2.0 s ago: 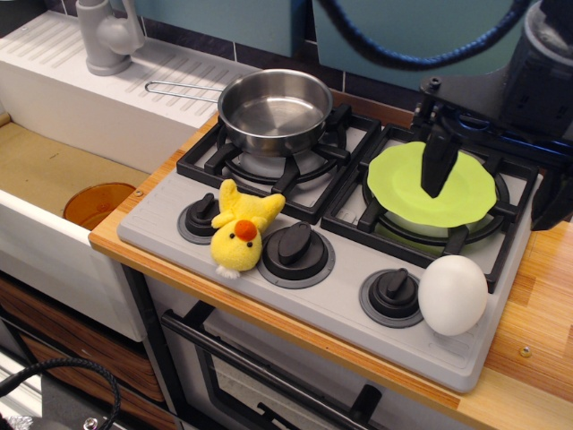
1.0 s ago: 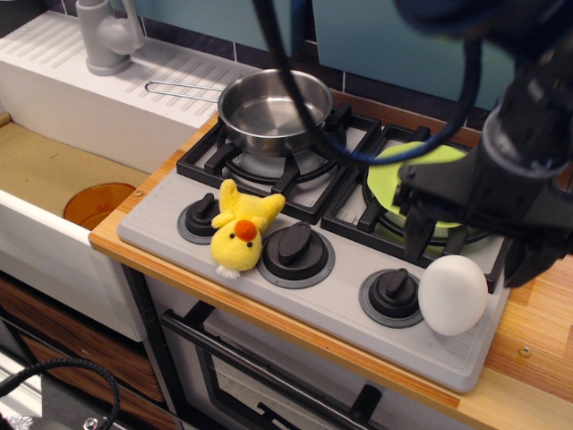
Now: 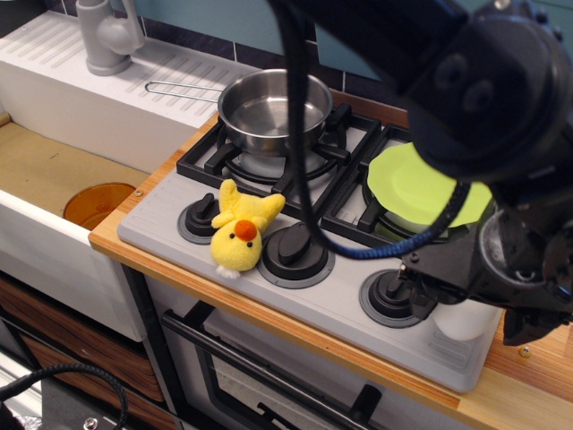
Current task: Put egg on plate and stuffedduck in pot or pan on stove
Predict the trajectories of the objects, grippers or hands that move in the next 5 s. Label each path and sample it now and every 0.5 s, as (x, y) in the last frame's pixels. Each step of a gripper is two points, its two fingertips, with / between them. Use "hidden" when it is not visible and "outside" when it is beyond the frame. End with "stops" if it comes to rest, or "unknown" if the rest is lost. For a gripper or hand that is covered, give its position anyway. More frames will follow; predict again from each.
white egg: (466, 302) (475, 305) (479, 305) (488, 280) (497, 188) (486, 146) (476, 136) (464, 138) (468, 152) (469, 158) (469, 158)
black robot gripper: (421, 317)/(510, 344) (431, 327)/(510, 350) (434, 329)/(511, 352) (439, 298)/(521, 326) (446, 206)/(526, 232) (438, 165)/(514, 189) (432, 154)/(504, 176) (418, 155)/(489, 178) (415, 166)/(492, 191) (410, 158)/(493, 189) (405, 148)/(489, 180)

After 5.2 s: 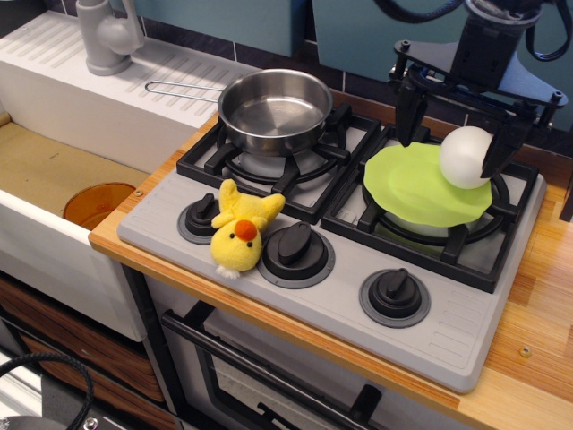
yellow stuffed duck: (242, 228) (242, 228) (242, 228) (242, 228) (242, 228) (238, 227) (235, 227) (241, 222) (252, 185) (275, 109) (288, 81)
black robot gripper: (404, 145)/(487, 177) (330, 142)/(413, 176) (250, 131)/(329, 164) (226, 174)/(301, 205) (212, 205)/(287, 236) (203, 222)/(272, 247) (198, 232)/(259, 253) (209, 229)/(260, 248) (221, 192)/(269, 211) (242, 115)/(293, 133) (263, 88)/(306, 106)

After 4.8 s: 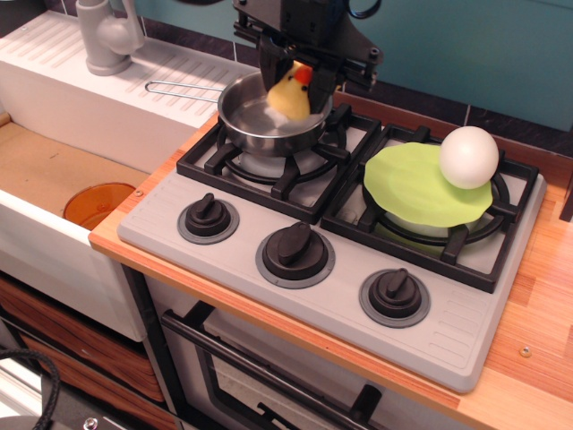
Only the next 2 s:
yellow stuffed duck: (298, 86) (280, 80) (288, 102) (290, 114) (290, 114)
black robot gripper: (271, 93)/(316, 112) (255, 86)/(298, 104) (257, 102)/(310, 124) (254, 111)/(320, 138) (266, 96)/(336, 126)

